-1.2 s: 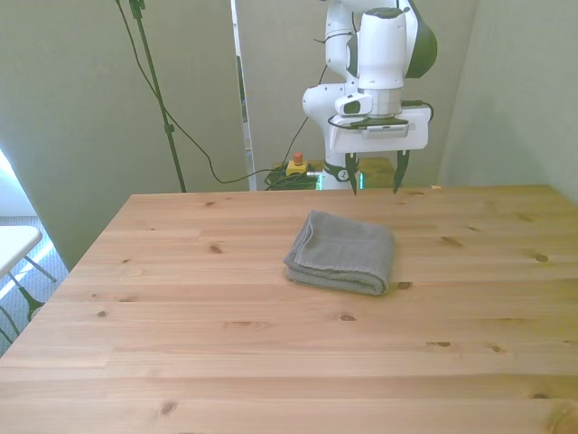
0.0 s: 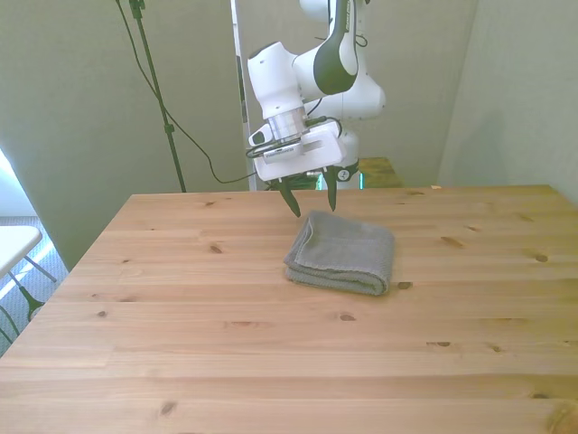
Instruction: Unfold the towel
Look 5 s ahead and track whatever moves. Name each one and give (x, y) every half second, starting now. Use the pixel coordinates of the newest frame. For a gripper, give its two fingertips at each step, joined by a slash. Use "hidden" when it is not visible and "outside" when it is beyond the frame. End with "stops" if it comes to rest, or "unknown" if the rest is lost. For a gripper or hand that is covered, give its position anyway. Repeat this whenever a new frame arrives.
gray towel: (342, 253) (342, 253) (342, 253) (342, 253) (342, 250) (350, 251) (364, 252) (385, 252) (396, 256) (397, 260) (399, 265)
gripper: (300, 213)/(332, 208) (308, 220)/(341, 212) (305, 223)/(337, 215) (308, 224)/(325, 220) (309, 215)/(314, 213) (351, 192)/(351, 192) (401, 186)/(401, 186) (432, 191)/(432, 191) (475, 208)/(475, 208) (494, 222)/(496, 221) (476, 226)/(489, 222)

